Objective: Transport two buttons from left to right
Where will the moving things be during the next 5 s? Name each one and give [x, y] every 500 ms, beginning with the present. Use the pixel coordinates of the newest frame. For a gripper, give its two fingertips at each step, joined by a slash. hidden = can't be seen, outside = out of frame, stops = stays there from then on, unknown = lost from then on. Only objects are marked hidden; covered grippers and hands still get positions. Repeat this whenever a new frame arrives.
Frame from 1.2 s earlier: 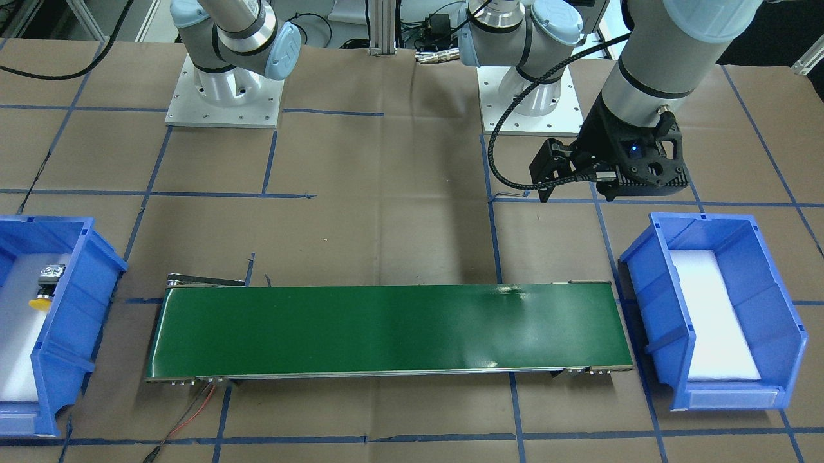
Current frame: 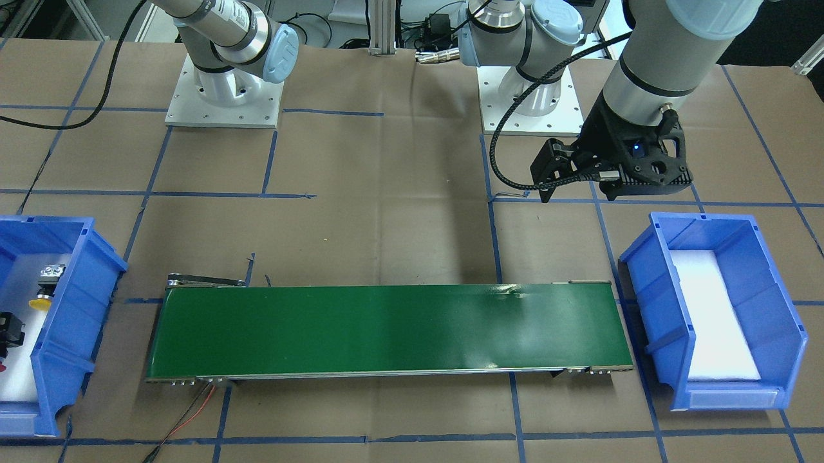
robot's right gripper: [18, 340]/outside [32, 340]/[6, 342] [39, 339]/outside [11, 336]/outside outside [134, 227]/[56, 236] [199, 172]/[123, 171] [223, 148]/[154, 146] [229, 147]/[163, 146] [232, 146]/[166, 145] [237, 147]/[172, 147]

